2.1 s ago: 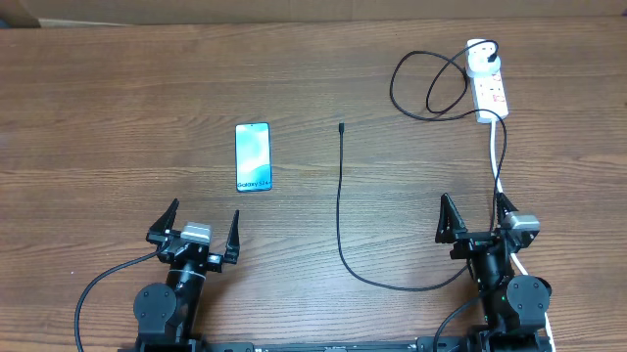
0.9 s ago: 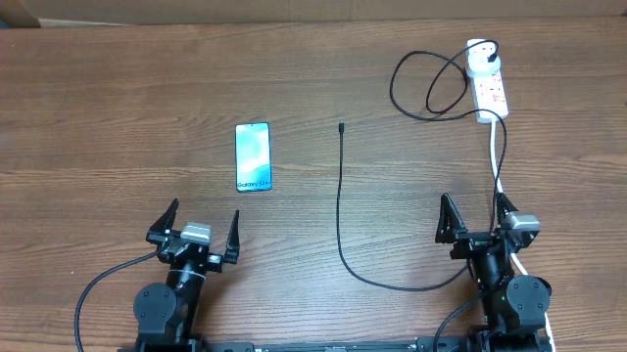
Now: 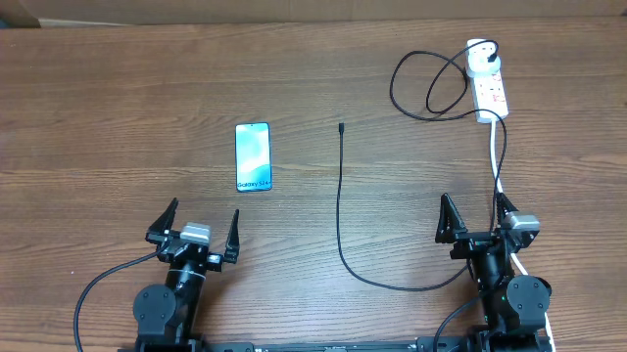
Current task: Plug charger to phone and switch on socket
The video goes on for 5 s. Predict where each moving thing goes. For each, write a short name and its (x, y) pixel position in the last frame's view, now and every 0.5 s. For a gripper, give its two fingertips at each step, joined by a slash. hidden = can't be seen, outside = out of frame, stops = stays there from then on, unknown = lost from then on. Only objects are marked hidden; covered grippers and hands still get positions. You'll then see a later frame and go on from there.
robot's left gripper: (179, 200)/(232, 210) (171, 202)/(228, 213) (178, 192)/(233, 206) (181, 178)/(235, 192) (182, 149)/(237, 166) (200, 149)/(250, 168) (201, 149)/(251, 168) (204, 142)/(253, 160) (205, 138)/(253, 154) (203, 138)/(252, 153) (196, 130)/(246, 142)

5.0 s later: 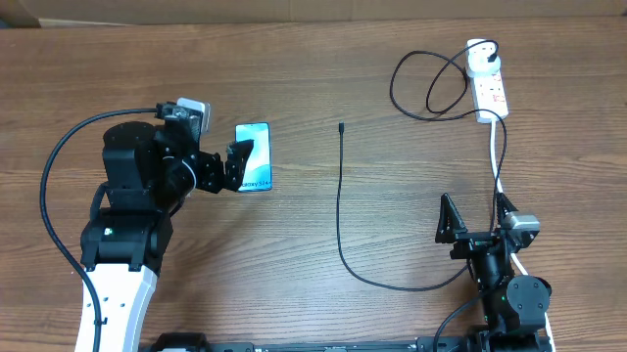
robot's left gripper: (196, 130)/(246, 142) (183, 126)/(235, 132) (199, 131)/(249, 129) (226, 149)/(268, 144) (229, 151)/(274, 146) (231, 147)/(271, 142) (228, 142)/(271, 138) (232, 151)/(275, 147) (235, 144)/(277, 143) (235, 154)/(275, 154) (234, 153)/(271, 152)

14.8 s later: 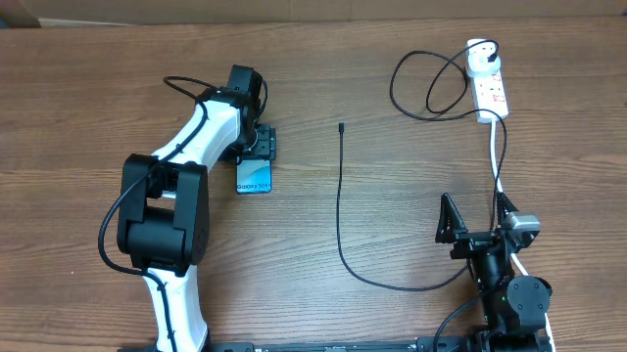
smartphone with blue screen: (254, 159) (254, 159) (254, 159) (254, 160) (253, 164) (252, 167) (252, 167) (252, 165) (253, 154) (253, 136) (263, 129)
robot's left gripper: (238, 156)/(269, 155) (238, 156)/(268, 155) (238, 156)/(268, 155) (238, 157)/(268, 156) (236, 162)/(269, 161) (232, 172)/(270, 171) (236, 169)/(267, 168) (237, 171)/(266, 171) (239, 156)/(268, 155) (237, 137)/(267, 135) (249, 133)/(279, 127)

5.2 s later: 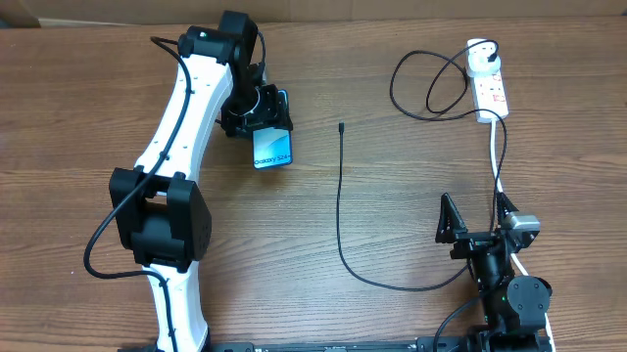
smartphone with blue screen: (270, 129) (274, 136) (287, 135) (298, 132) (301, 124) (295, 113) (292, 107) (288, 113) (256, 134) (249, 141) (250, 145)
robot's left gripper: (258, 135)/(286, 128) (268, 144)/(294, 129) (290, 154)/(312, 131) (303, 148)/(319, 118) (305, 140)/(317, 106) (296, 130)/(303, 96) (294, 125)/(300, 90) (291, 130)/(298, 96) (252, 153)/(268, 125) (217, 145)/(244, 130) (233, 143)/(262, 135)

